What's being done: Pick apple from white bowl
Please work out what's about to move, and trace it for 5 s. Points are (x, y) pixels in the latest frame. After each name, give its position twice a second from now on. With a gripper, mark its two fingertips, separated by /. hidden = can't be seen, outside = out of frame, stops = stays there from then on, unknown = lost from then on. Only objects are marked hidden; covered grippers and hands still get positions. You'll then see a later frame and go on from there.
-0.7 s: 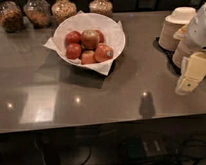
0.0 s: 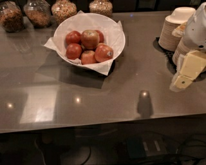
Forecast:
robot gripper with cream fingers: (175, 89)/(174, 34) (160, 79)/(165, 27) (144, 68)/(154, 20) (130, 60)/(142, 15) (118, 56)/(132, 15) (114, 54)/(128, 13) (109, 53)/(124, 12) (100, 52)/(115, 13) (93, 52)/(108, 16) (88, 51)/(102, 19) (85, 50)/(97, 22)

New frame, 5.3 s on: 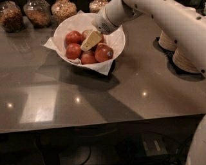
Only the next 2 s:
robot gripper with cream fingers: (84, 49)/(93, 24) (84, 48)/(91, 27) (84, 48)/(90, 29) (84, 47)/(88, 31) (82, 46)/(87, 31)

